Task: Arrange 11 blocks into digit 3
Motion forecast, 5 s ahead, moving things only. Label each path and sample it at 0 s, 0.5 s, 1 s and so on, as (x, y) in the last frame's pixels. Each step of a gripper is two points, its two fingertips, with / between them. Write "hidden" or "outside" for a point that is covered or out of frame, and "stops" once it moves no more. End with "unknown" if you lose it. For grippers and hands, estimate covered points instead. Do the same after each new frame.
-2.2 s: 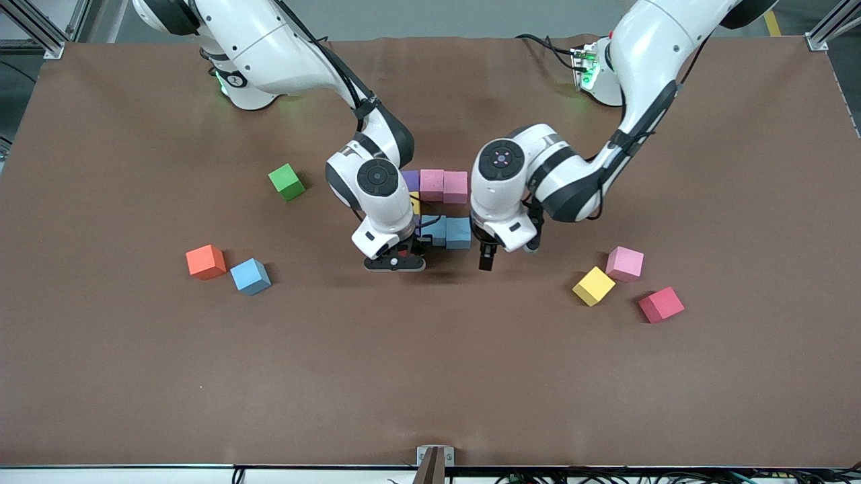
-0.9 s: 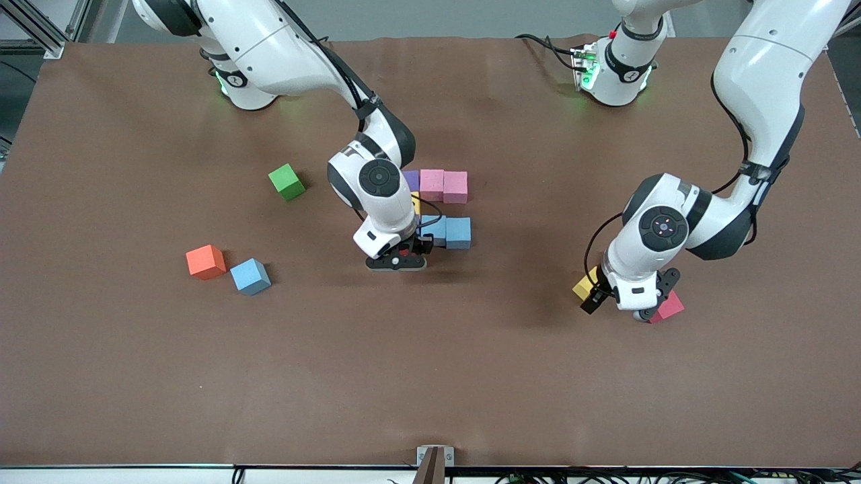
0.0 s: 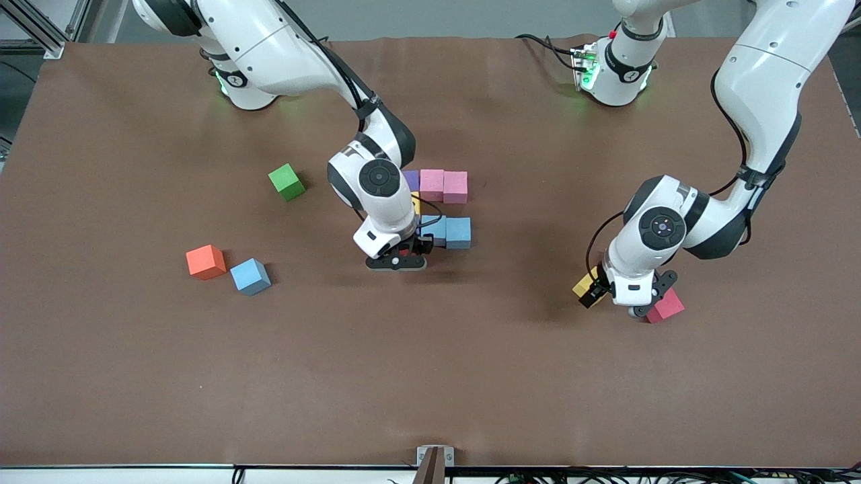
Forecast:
yellow block: (593, 286) (593, 286) (594, 286) (595, 290) (585, 294) (569, 297) stops
robot's left gripper: (588, 299)/(612, 273) (589, 294)/(613, 271) (589, 292)/(609, 273) (590, 292)/(606, 277) (586, 300)/(596, 282) (565, 304)/(568, 284) (565, 310)/(567, 289) stops
robot's right gripper: (398, 257)/(418, 257) (398, 256)/(419, 256) (398, 256)/(419, 255) (394, 255)/(419, 255) (386, 254)/(421, 254) (384, 257)/(420, 258) (363, 267)/(400, 270) (290, 264)/(330, 275) (254, 266)/(296, 273) (194, 253)/(239, 255) (129, 226)/(178, 226)

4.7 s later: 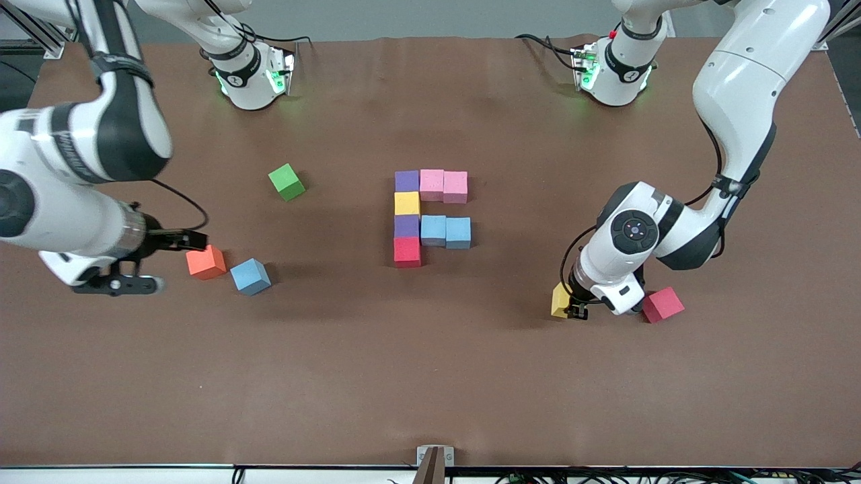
robot's right gripper: (154, 245)/(201, 246) (121, 217)/(170, 218) (66, 199)/(118, 205) (44, 196)/(97, 202) (20, 184)/(79, 189) (35, 172)/(93, 174) (38, 159)/(99, 160) (40, 163)/(101, 162) (36, 180)/(97, 178) (27, 183)/(88, 178) (32, 173)/(90, 169)

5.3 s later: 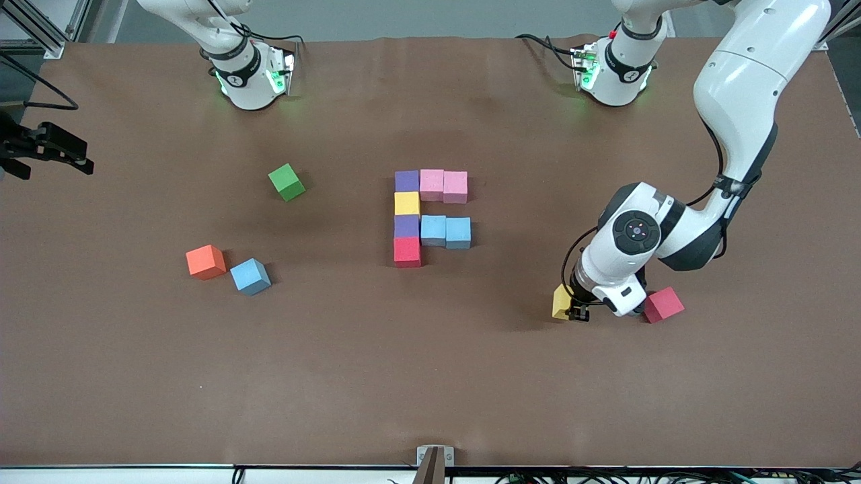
robot's right gripper: (32, 174)/(90, 169) (30, 175)/(89, 170) (27, 161)/(85, 157) (26, 161)/(85, 156) (35, 173)/(90, 169) (59, 221)/(107, 221) (54, 217)/(101, 220) (68, 213)/(113, 221) (95, 209)/(138, 224) (136, 218)/(171, 243) (184, 241)/(205, 272)

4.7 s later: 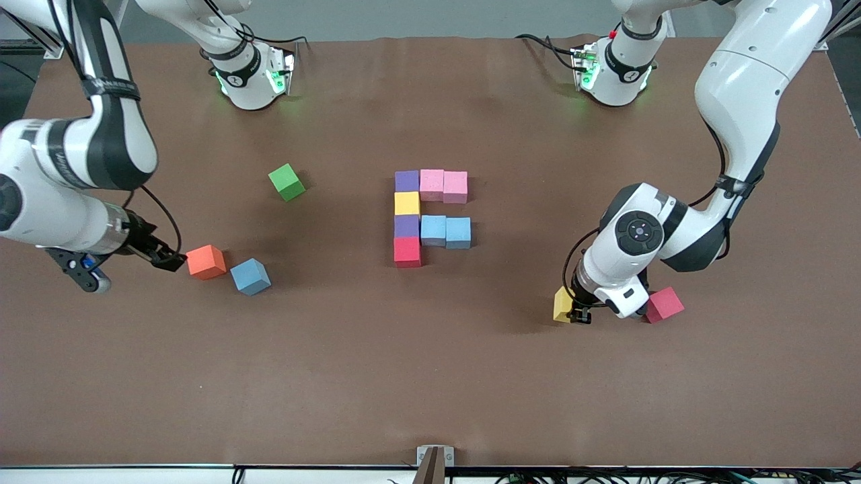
light blue block: (250, 277) (250, 277) (250, 277) (250, 277) (257, 276) (293, 275) (336, 279) (378, 288) (401, 286) (409, 282) (408, 280)
robot's right gripper: (154, 231)/(182, 259) (199, 245)/(218, 275) (229, 261)/(243, 291) (237, 261)/(250, 289) (245, 267)/(254, 284) (279, 269)/(295, 279) (326, 279)/(346, 281) (365, 292)/(386, 292) (392, 290)/(413, 288) stops

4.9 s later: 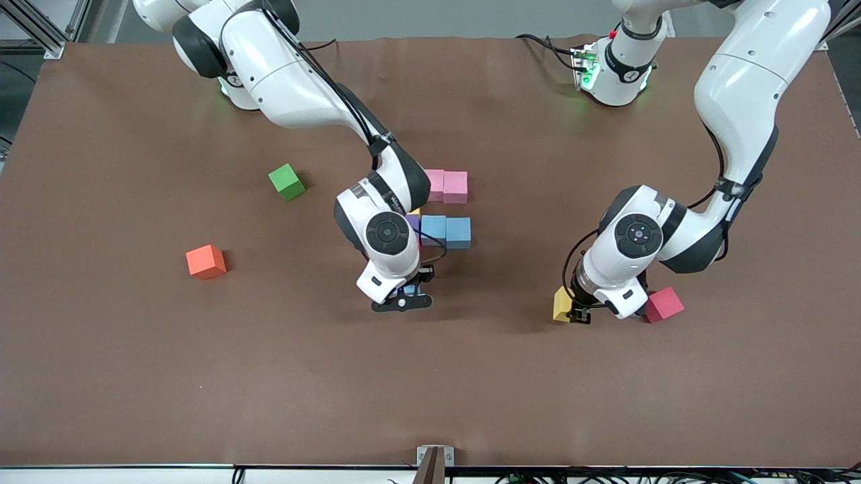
yellow block: (568, 304) (568, 304) (569, 308) (565, 305) (560, 304) (561, 304) (562, 304) (563, 305) (562, 305) (532, 307) (500, 302)
robot's left gripper: (572, 314)/(573, 293) (572, 314)/(573, 293) (573, 317)/(574, 296) (572, 316)/(573, 295) (563, 313)/(565, 291) (564, 313)/(566, 292) (566, 314)/(567, 292) (567, 315)/(569, 293) (568, 315)/(568, 293) (536, 316)/(535, 294) (500, 309)/(500, 288)
robot's right gripper: (395, 285)/(416, 283) (395, 284)/(416, 283) (395, 283)/(416, 283) (397, 282)/(418, 281) (397, 279)/(418, 279) (397, 279)/(417, 278) (397, 278)/(417, 278) (397, 278)/(418, 278) (391, 277)/(425, 276) (389, 277)/(425, 276) (364, 276)/(403, 277)

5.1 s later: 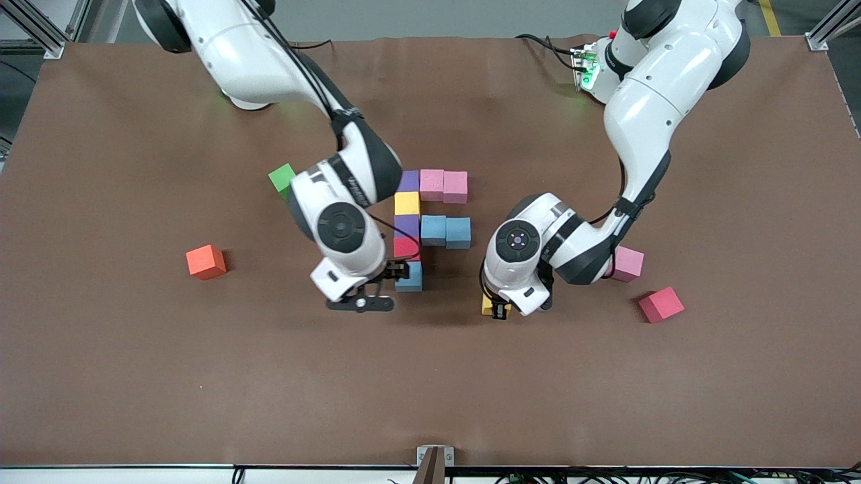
yellow block: (496, 301) (465, 291) (452, 283) (442, 279) (437, 278) stops
robot's left gripper: (497, 308)/(498, 287) (466, 298)/(466, 277) (453, 289)/(454, 269) (442, 285)/(443, 265) (438, 286)/(438, 266) (437, 286)/(437, 266) (435, 287)/(436, 265) (433, 296)/(433, 263) (431, 294)/(432, 260) (443, 291)/(443, 256) (500, 299)/(498, 262)
robot's right gripper: (354, 276)/(395, 277) (253, 279)/(296, 285) (172, 264)/(219, 264) (128, 256)/(176, 254) (104, 249)/(153, 246) (57, 220)/(109, 216) (15, 214)/(75, 210) outside/(62, 191) (15, 177)/(74, 173) (24, 174)/(80, 168) (26, 172)/(83, 169)

